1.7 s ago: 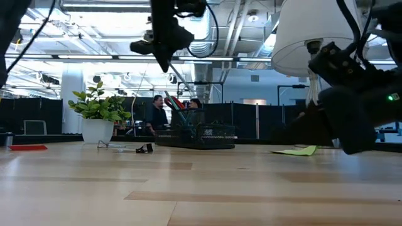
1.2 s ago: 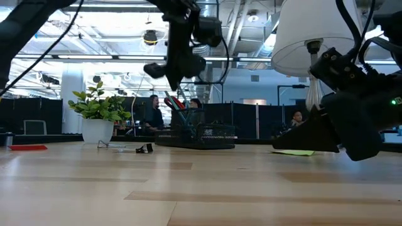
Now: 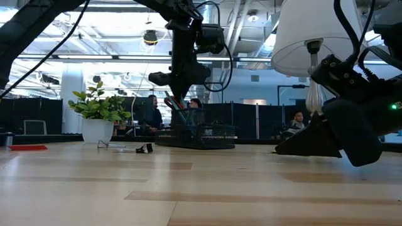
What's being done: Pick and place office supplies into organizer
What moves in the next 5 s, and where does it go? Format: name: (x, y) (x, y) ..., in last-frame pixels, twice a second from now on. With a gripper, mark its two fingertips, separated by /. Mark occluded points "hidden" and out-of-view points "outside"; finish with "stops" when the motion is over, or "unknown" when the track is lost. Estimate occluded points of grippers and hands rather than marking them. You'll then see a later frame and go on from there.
robot's left gripper: (180, 101)/(178, 102) (185, 93)/(181, 96) (170, 78)/(166, 81) (161, 25)/(162, 24) (146, 18)/(142, 15) (108, 39)/(102, 34) (108, 35)/(101, 30) (109, 35)/(102, 30) (113, 30)/(106, 25) stops
robot's right gripper: (277, 151)/(279, 149) (278, 152)/(280, 150) (278, 151)/(280, 149) (276, 110)/(275, 108) (401, 21)/(387, 30) outside outside outside outside (341, 167)/(341, 165) (263, 150)/(266, 151)

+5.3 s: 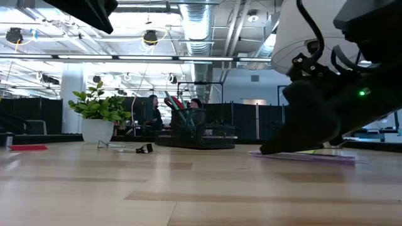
purple pen: (305, 157) (310, 158) (316, 158) (322, 159) (316, 156) (309, 153) (305, 144) (305, 125) (302, 123) (297, 122) (297, 119)
robot's left gripper: (111, 32)/(103, 28) (115, 27)/(107, 23) (114, 28)/(106, 23) (117, 32)/(111, 28) (175, 66)/(170, 65) (239, 105)/(233, 110) (271, 130)/(267, 140) (273, 129)/(271, 138) (279, 123)/(278, 132) (276, 127)/(275, 134) (271, 133)/(270, 134)
robot's right gripper: (262, 151)/(265, 152) (286, 163)/(288, 163) (298, 162)/(299, 161) (292, 159)/(293, 159) (285, 155)/(286, 154) (279, 151)/(281, 150) (277, 144)/(278, 144) (272, 119)/(273, 119) (267, 125)/(268, 125) (262, 120)/(264, 120) (265, 119)/(267, 120)

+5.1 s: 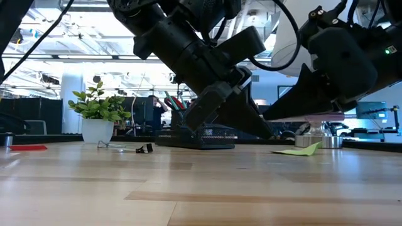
purple pen: (298, 118) (274, 127) (224, 90) (188, 55) (178, 83) (178, 96) (187, 110) (185, 116) (183, 115) stops
robot's left gripper: (270, 132)/(270, 133) (252, 139)/(252, 140) (200, 91)/(199, 92) (175, 51)/(175, 51) (161, 79)/(161, 80) (163, 90)/(162, 90) (172, 103)/(171, 103) (173, 104)/(171, 105) (174, 99)/(170, 100) (181, 74)/(179, 75) (171, 30)/(170, 30)
robot's right gripper: (267, 117)/(268, 118) (296, 98)/(295, 100) (353, 41)/(348, 45) (323, 110)/(321, 111) (304, 158)/(304, 157) (277, 156)/(279, 154) (265, 154)/(267, 153) (264, 154)/(267, 153) (267, 158)/(269, 156) (277, 161)/(278, 159) (287, 164)/(289, 162)

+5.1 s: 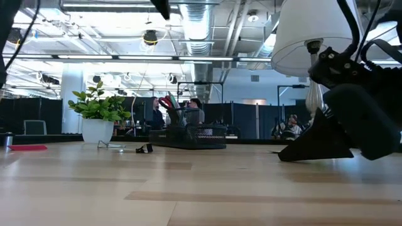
robot's left gripper: (167, 21)/(166, 21) outside (135, 55)/(132, 53) (120, 106)/(118, 104) (106, 118)/(106, 118) (100, 122)/(100, 124) (98, 124)/(98, 125) (121, 109)/(124, 105) (114, 131)/(115, 134) (101, 144)/(101, 147) (108, 151)/(109, 153)
robot's right gripper: (289, 164)/(290, 163) (296, 166)/(297, 165) (285, 159)/(286, 159) (274, 156)/(276, 156) (272, 159)/(274, 158) (271, 157)/(274, 157) (266, 155)/(269, 155) (258, 153)/(262, 153) (253, 153)/(256, 152) stops

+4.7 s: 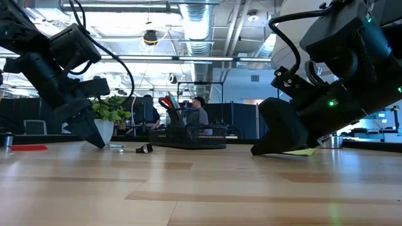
white binder clip: (109, 145) (114, 146) (114, 146) (128, 132) (150, 111) (153, 111) (157, 108) (159, 108) (164, 117) (168, 125) (166, 129)
robot's left gripper: (102, 147)/(102, 149) (109, 155)/(110, 156) (102, 158)/(103, 160) (112, 149)/(114, 150) (150, 110)/(155, 110) (150, 117)/(155, 116) (153, 105)/(158, 104) (158, 120)/(162, 119) (164, 119)/(168, 119) (163, 124)/(166, 124) (164, 127)/(167, 129)
robot's right gripper: (254, 154)/(257, 153) (254, 154)/(257, 154) (258, 157)/(261, 157) (263, 159)/(266, 159) stops

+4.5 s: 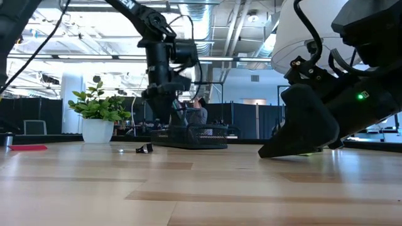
white binder clip: (168, 125) (166, 129) (165, 133) stops
robot's left gripper: (163, 124)/(166, 124) (164, 127)/(167, 129) (167, 122)/(171, 122) (146, 99)/(147, 101) (128, 45)/(127, 46) (112, 24)/(107, 11) (120, 48)/(111, 37) (143, 97)/(135, 91) (154, 125)/(148, 122) (150, 146)/(143, 145) (150, 147)/(143, 148)
robot's right gripper: (265, 158)/(267, 159) (262, 157)/(265, 157) (262, 157)/(265, 157) (267, 161)/(270, 160) (278, 163)/(280, 163) (279, 159)/(282, 159) (262, 154)/(265, 154) (254, 150)/(258, 149) (252, 150)/(256, 150) (252, 153)/(255, 153) (252, 153)/(256, 154)

